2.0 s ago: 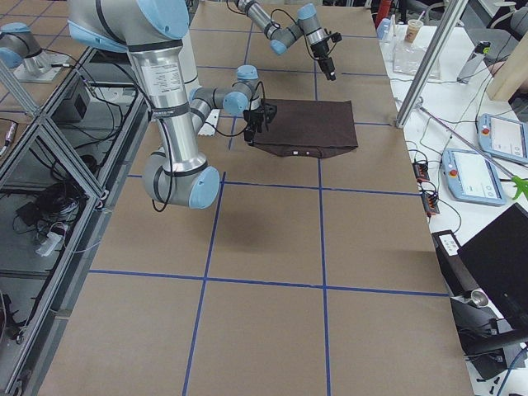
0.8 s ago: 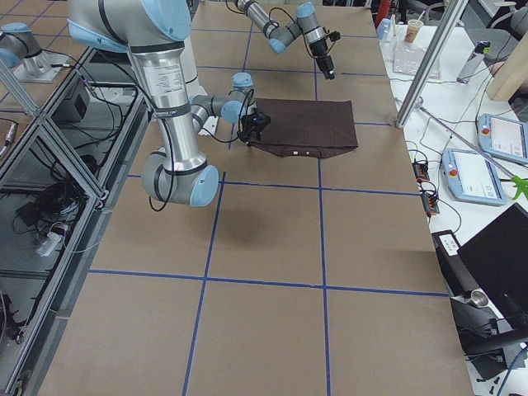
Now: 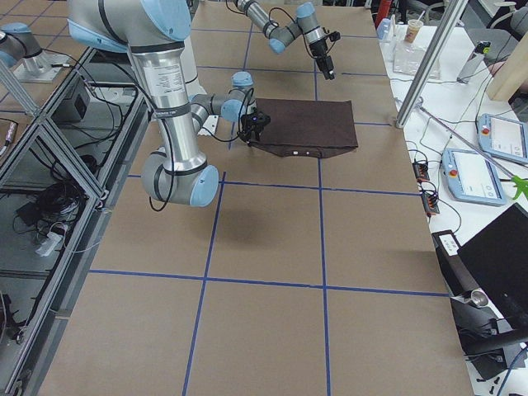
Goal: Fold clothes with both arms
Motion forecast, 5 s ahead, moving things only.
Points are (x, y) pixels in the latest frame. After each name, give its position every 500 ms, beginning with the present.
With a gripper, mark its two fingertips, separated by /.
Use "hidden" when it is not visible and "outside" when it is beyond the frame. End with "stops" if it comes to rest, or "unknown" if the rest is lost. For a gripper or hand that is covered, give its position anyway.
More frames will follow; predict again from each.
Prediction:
dark brown shirt: (305, 128) (304, 128) (303, 129) (302, 129) (301, 129) (301, 129) (301, 129) (300, 128) (298, 127) (289, 123) (285, 120)
robot's left gripper: (327, 80)/(331, 81) (327, 80)/(331, 81) (327, 81)/(331, 81) (310, 82)/(315, 82) (271, 86)/(275, 88) (258, 94)/(262, 97) (251, 98)/(255, 102) (251, 100)/(253, 102) (251, 97)/(251, 97) (239, 83)/(239, 83) (244, 78)/(245, 78)
robot's right gripper: (257, 141)/(250, 146) (256, 141)/(250, 146) (253, 141)/(252, 142) (252, 136)/(251, 136) (252, 134)/(251, 135) (252, 134)/(251, 135) (252, 134)/(251, 134) (252, 133)/(251, 134) (251, 131)/(251, 132) (242, 123)/(241, 123) (247, 116)/(246, 117)

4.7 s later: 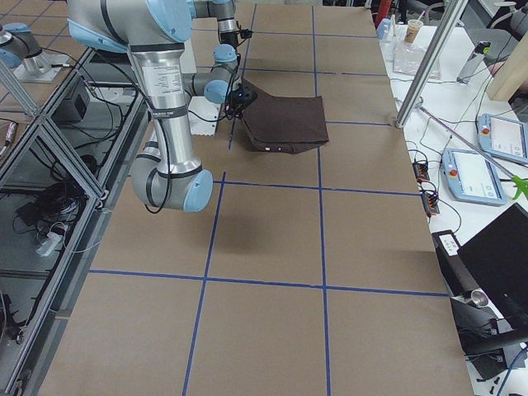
dark brown shirt: (282, 120) (287, 120) (293, 120) (298, 121) (304, 123) stops
robot's left gripper: (235, 78)/(236, 79) (261, 77)/(261, 77) (285, 73)/(285, 73) (300, 77)/(300, 77) (326, 85)/(328, 86) (330, 76)/(336, 81) (324, 60)/(325, 66) (328, 9)/(324, 17) outside outside outside
robot's right gripper: (240, 118)/(239, 119) (260, 116)/(260, 117) (281, 115)/(280, 116) (294, 120)/(294, 121) (329, 127)/(327, 129) (352, 115)/(341, 128) (348, 144)/(338, 161) (351, 198)/(350, 220) (327, 231)/(329, 258) (305, 233)/(304, 261) (300, 237)/(299, 264)

